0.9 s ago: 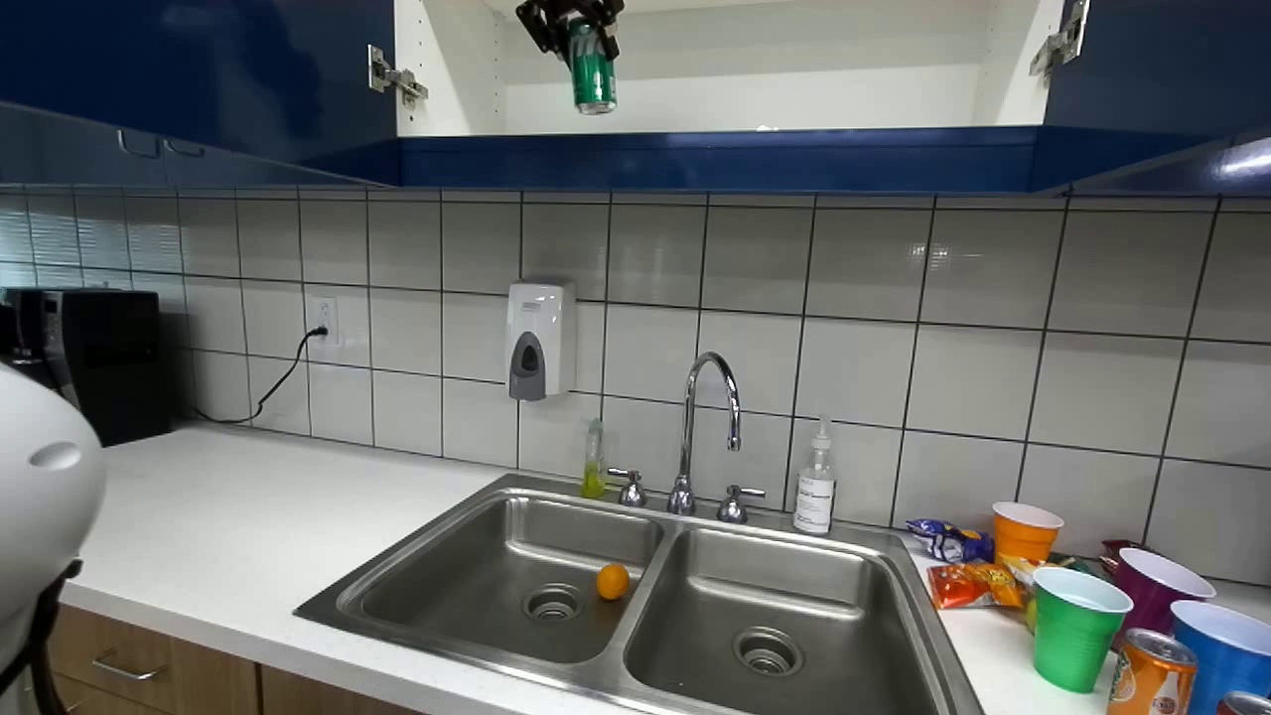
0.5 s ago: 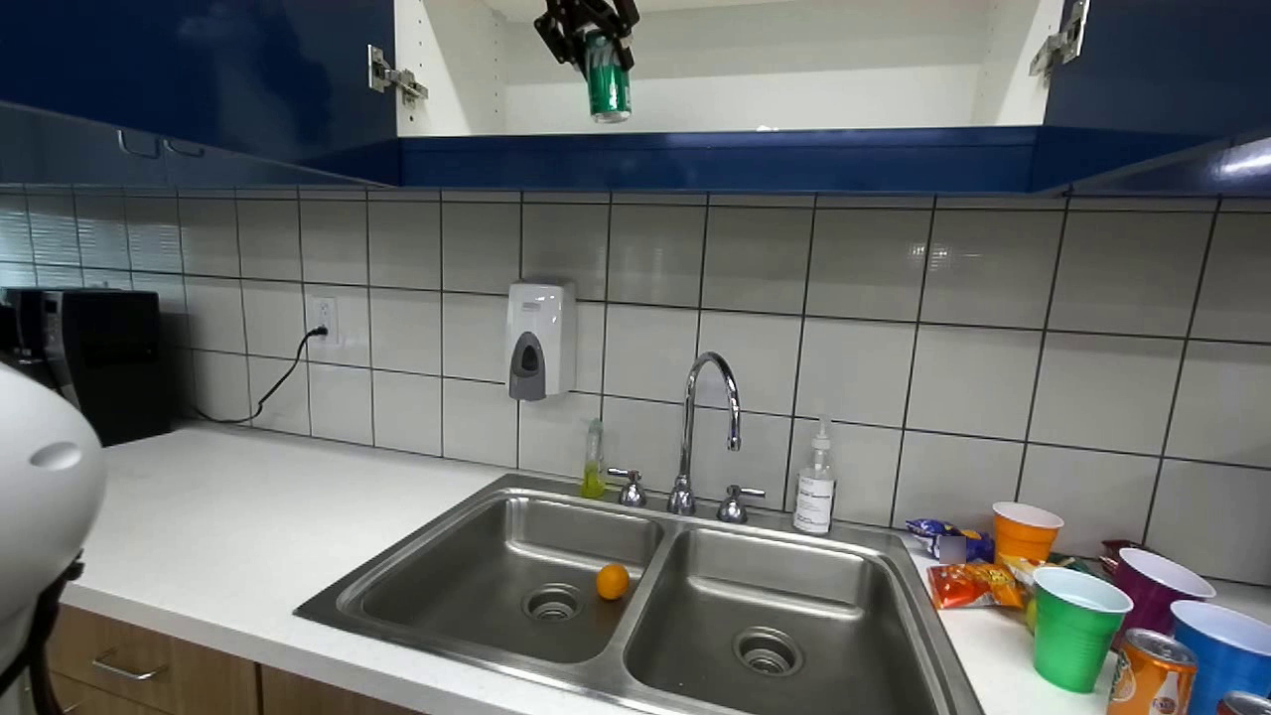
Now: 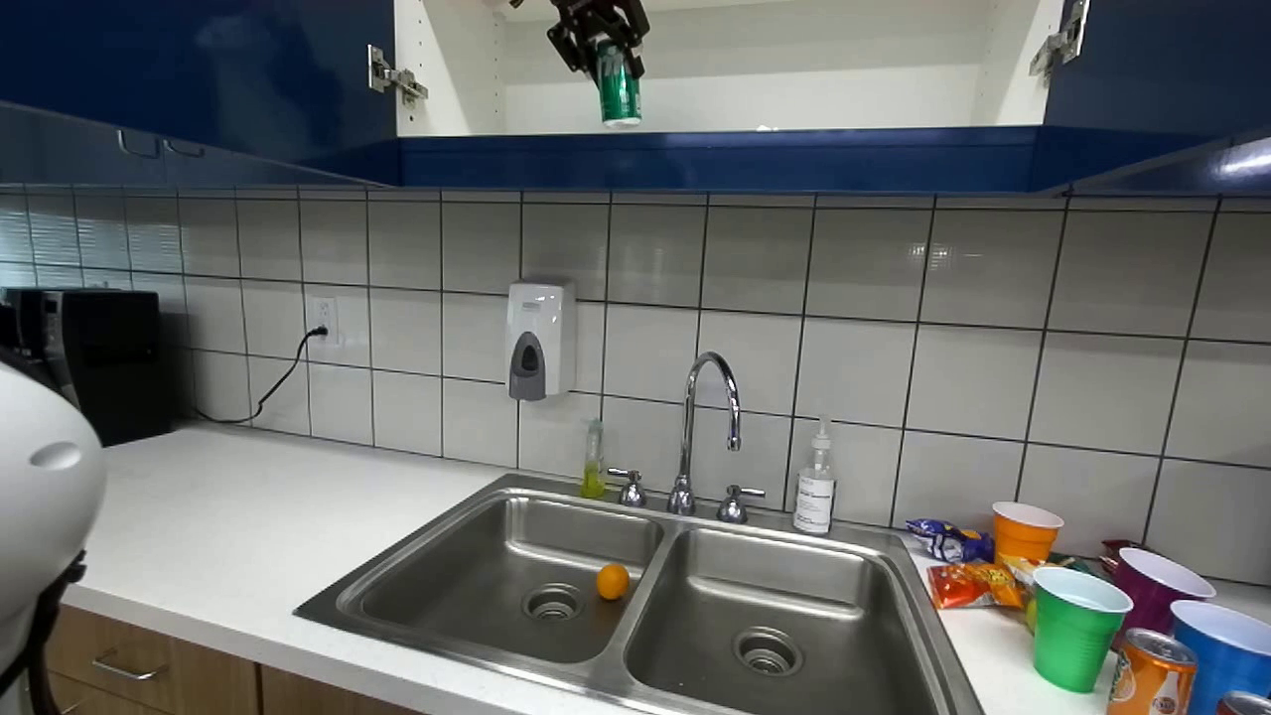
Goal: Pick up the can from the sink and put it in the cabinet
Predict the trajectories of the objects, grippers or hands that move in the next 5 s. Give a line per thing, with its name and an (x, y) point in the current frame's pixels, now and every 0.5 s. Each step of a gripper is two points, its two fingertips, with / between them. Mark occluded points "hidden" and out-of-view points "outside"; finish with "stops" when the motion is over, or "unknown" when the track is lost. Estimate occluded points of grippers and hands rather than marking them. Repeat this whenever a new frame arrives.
green soda can: (618, 85) (627, 93) (632, 102) (636, 106) stops
gripper: (642, 76)/(610, 92) (651, 84)/(620, 98) (656, 96)/(625, 109) (658, 103)/(628, 115) (662, 97)/(623, 113) (662, 88)/(619, 106) (646, 68)/(602, 84) (625, 47)/(579, 63) (605, 32)/(556, 49) (576, 28)/(526, 46) (542, 42)/(490, 61)

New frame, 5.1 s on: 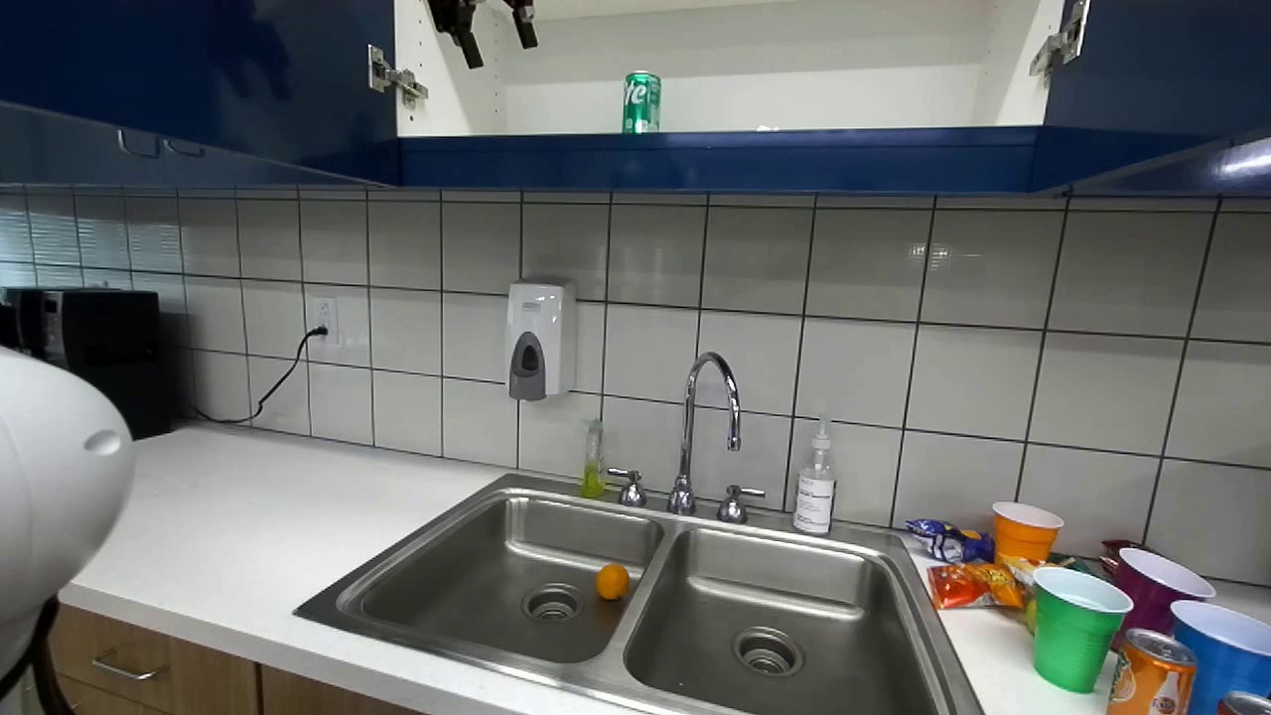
gripper: (532, 47)/(479, 67) (495, 62)/(442, 83) (479, 105)/(425, 124) (479, 173)/(425, 188) (474, 225)/(419, 237) (464, 269)/(409, 279) (455, 299)/(398, 308) (450, 310)/(394, 318) (451, 310)/(394, 318) (472, 313)/(417, 321) (484, 317)/(431, 324)

